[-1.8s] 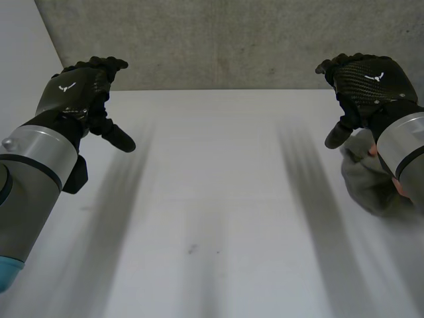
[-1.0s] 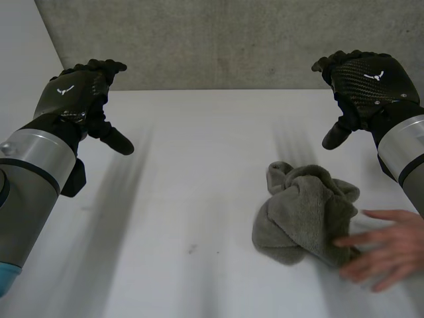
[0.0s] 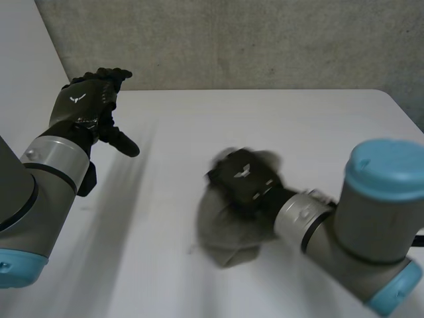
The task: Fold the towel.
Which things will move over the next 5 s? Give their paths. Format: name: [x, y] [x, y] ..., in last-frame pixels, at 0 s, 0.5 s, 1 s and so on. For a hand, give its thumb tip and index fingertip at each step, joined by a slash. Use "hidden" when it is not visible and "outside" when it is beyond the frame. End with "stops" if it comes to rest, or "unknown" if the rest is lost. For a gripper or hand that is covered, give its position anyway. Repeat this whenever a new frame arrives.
grey towel: [240, 207] [185, 242] [189, 179] [193, 116] [197, 53] [205, 101] [213, 150] [220, 184] [226, 195] [230, 202] [248, 196]
left robot hand: [136, 153]/[130, 74] [152, 169]/[154, 97] [143, 128]/[144, 73] [134, 87]/[134, 49] [126, 46]/[123, 25] [120, 83]/[119, 64] [113, 120]/[116, 103] [111, 150]/[116, 125] [116, 171]/[124, 122] [125, 222]/[150, 159] [135, 249]/[169, 190]
right robot hand: [237, 212]/[209, 178] [262, 221]/[212, 163] [263, 167]/[225, 118] [265, 114]/[239, 73] [266, 61]/[252, 28] [295, 108]/[282, 79] [324, 155]/[312, 130] [331, 185]/[318, 160] [307, 189]/[291, 159] [286, 203]/[265, 174] [283, 173]/[263, 153]

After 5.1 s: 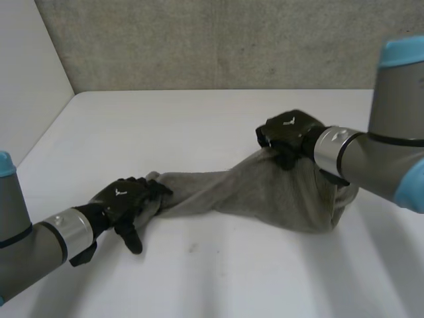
grey towel: [253, 195] [255, 166] [256, 163] [256, 159] [254, 144] [240, 88] [227, 32] [222, 110] [219, 157] [220, 155] [223, 155]
left robot hand: [137, 250]/[171, 193] [165, 217]/[183, 167] [151, 210]/[164, 171] [137, 203]/[145, 175] [126, 197]/[131, 178] outside outside outside [127, 192]/[133, 182] [125, 190]/[132, 179] [125, 188]/[131, 178]
right robot hand: [284, 164]/[264, 146] [286, 111]/[274, 94] [298, 101]/[286, 83] [310, 91]/[298, 72] [319, 83]/[307, 63] outside outside outside [326, 203]/[309, 170] [338, 198]/[320, 155] [351, 189]/[334, 139]

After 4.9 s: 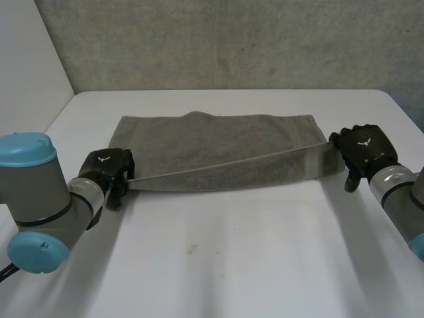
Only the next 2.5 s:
grey towel: [222, 153] [226, 162] [226, 162] [223, 159] [221, 156] [222, 155]
left robot hand: [125, 188]/[131, 178] [125, 189]/[131, 179] [125, 189]/[131, 178] [123, 182]/[130, 172] [123, 178]/[129, 167] [123, 182]/[130, 172]
right robot hand: [349, 189]/[331, 140] [360, 189]/[347, 137] [324, 216]/[308, 165] [318, 201]/[309, 167] [318, 187]/[314, 168] [346, 176]/[340, 163]

